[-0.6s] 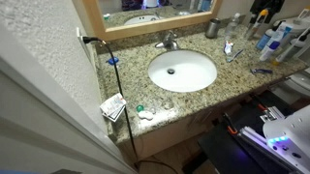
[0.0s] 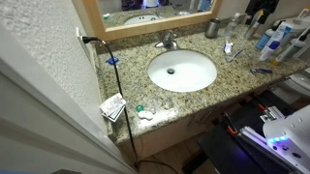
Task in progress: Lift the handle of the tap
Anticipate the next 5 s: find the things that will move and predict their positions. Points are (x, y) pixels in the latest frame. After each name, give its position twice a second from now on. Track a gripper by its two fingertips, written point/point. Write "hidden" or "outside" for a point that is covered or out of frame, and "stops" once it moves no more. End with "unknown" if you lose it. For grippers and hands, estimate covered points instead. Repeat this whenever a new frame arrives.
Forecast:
black robot gripper: (247, 24)/(262, 24) (225, 27)/(239, 26) (204, 29)/(217, 26) (186, 18)/(201, 15) (178, 13)/(193, 11) (170, 9)/(186, 8) (169, 18)/(185, 17) (170, 30)/(185, 29) (171, 39)/(184, 37) (173, 40)/(180, 39) (174, 37)/(177, 37)

